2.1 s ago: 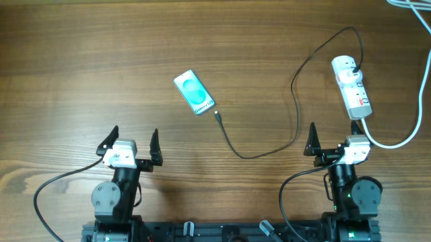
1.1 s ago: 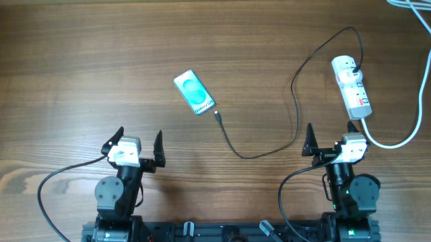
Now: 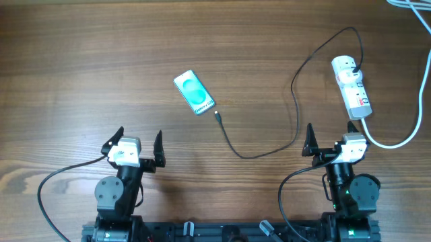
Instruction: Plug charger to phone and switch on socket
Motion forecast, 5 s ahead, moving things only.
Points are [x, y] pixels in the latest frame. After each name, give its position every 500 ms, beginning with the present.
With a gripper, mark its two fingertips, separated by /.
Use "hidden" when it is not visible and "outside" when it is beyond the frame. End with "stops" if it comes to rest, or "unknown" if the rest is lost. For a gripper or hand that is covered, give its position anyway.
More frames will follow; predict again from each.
blue-screen Galaxy phone: [194, 92] [194, 92] [194, 92] [194, 92] [194, 92] [194, 92] [194, 93] [192, 97] [191, 102] [191, 107] [192, 112]
robot's left gripper: [124, 128]/[159, 132] [126, 125]/[159, 127] [125, 97]/[161, 90] [163, 75]/[168, 72] [180, 93]/[204, 83] [184, 99]/[212, 88] [185, 103]/[213, 92] [181, 112]/[209, 102] [184, 99]/[201, 93] [180, 117]/[207, 107] [180, 113]/[208, 103]

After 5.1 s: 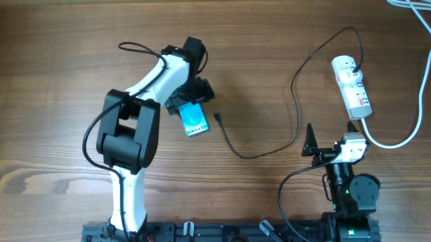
blue-screen Galaxy phone: [192, 114] [192, 114] [192, 114] [192, 114] [192, 114] [198, 110] [199, 109] [203, 108] [204, 109] [198, 111] [193, 112]
robot's left gripper: [178, 112]/[206, 101] [181, 118]/[210, 110] [180, 115]/[203, 105] [180, 115]/[203, 107] [182, 117]/[202, 109] [190, 114]/[207, 101] [191, 114]/[208, 102] [191, 114]/[214, 97] [194, 118]/[218, 109] [187, 121]/[211, 111] [180, 113]/[204, 101]
robot's right gripper: [310, 124]/[347, 122] [310, 124]/[347, 122] [310, 124]/[347, 122] [300, 126]/[336, 117] [302, 88]/[340, 74] [238, 92]/[252, 88] [194, 123]/[208, 116] [210, 102]/[230, 96] [227, 96]/[249, 94] [218, 104]/[240, 102] [212, 106]/[234, 103]

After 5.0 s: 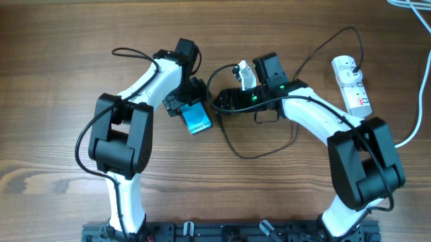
blue-screen Galaxy phone: [193, 112] [187, 115] [186, 119] [187, 121] [188, 122] [188, 122] [187, 122] [185, 114] [182, 101] [197, 92] [196, 82]
robot's left gripper: [180, 113]/[204, 101] [169, 119]/[195, 110] [176, 118]/[195, 111] [180, 120]/[200, 115] [180, 121]/[201, 115] [175, 122]/[202, 112] [178, 121]/[202, 112] [179, 121]/[206, 110] [188, 81]/[212, 73] [170, 74]/[193, 67] [163, 79]/[189, 73]
robot's right gripper: [212, 106]/[234, 103] [196, 118]/[218, 115] [194, 119]/[216, 115] [186, 128]/[203, 124] [180, 126]/[194, 125] [186, 125]/[194, 124] [186, 125]/[191, 125] [190, 125]/[190, 126] [185, 105]/[185, 105] [200, 98]/[200, 99] [198, 88]/[198, 88]

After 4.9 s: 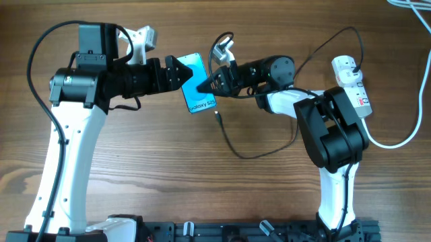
blue-screen Galaxy phone: [197, 83] [195, 77] [193, 73] [190, 77] [187, 82] [187, 98] [188, 117] [188, 125] [191, 124] [170, 90] [169, 91]
robot's left gripper: [165, 78]/[190, 73] [169, 74]/[193, 64] [190, 65]/[204, 58] [196, 60]/[199, 59] [191, 71]/[191, 70] [176, 102]/[177, 101] [187, 116]/[188, 116] [186, 123]/[191, 122] [193, 122]/[193, 122] [173, 88]/[173, 88] [170, 89]/[171, 88]
robot's right gripper: [198, 90]/[198, 91] [197, 85]/[197, 85] [197, 82]/[197, 82] [196, 76]/[196, 77] [197, 85]/[196, 88] [200, 84]/[202, 88] [225, 80]/[242, 78] [237, 83]/[256, 79] [235, 90]/[254, 85] [216, 119]/[229, 110] [240, 122]/[253, 114]

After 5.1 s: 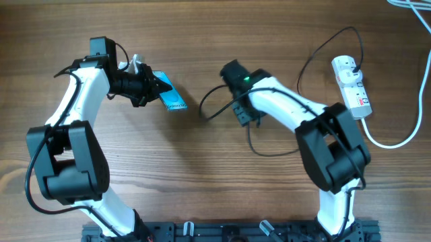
blue-screen Galaxy phone: [168, 91] [168, 91] [168, 91] [169, 84] [169, 73] stops
robot's left gripper: [170, 90]/[171, 89] [170, 90]/[171, 89] [170, 90]/[171, 89] [171, 88]/[171, 87] [175, 65]/[175, 64] stops
robot's right gripper: [247, 118]/[262, 110] [248, 114]/[256, 113] [249, 110]/[251, 110] [250, 112]/[251, 112] [215, 111]/[215, 110] [241, 108]/[241, 108] [251, 113]/[274, 108] [253, 115]/[257, 114] [252, 118]/[258, 116] [256, 120]/[261, 119] [255, 118]/[255, 117]

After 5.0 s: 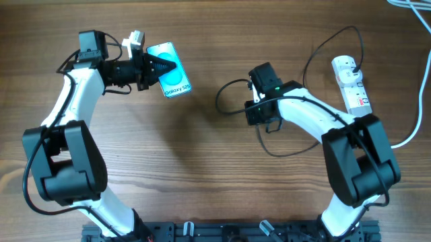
blue-screen Galaxy phone: [169, 70] [172, 67] [179, 66] [188, 68] [190, 68] [190, 67] [195, 68] [195, 69] [192, 67] [194, 68] [203, 75]
black charger cable plug: hidden [227, 116] [205, 119] [202, 108] [202, 104] [203, 101] [204, 103] [204, 104] [202, 102] [204, 103] [212, 109]
robot's left gripper: [175, 66]/[175, 66] [175, 63]/[175, 63] [182, 62]/[182, 61] [196, 66]/[196, 66] [195, 64]/[196, 64] [197, 64]/[197, 63] [202, 65]/[202, 65] [202, 67]/[202, 67] [200, 66]/[200, 65] [203, 69]/[203, 69] [208, 72]/[208, 71]
robot's right gripper: [255, 118]/[255, 117] [231, 123]/[231, 123] [213, 123]/[213, 123] [205, 118]/[206, 118] [206, 110]/[206, 110] [206, 110]/[206, 110] [206, 111]/[206, 111] [207, 111]/[207, 111] [204, 107]/[204, 107] [197, 102]/[207, 101] [203, 114]/[219, 110]

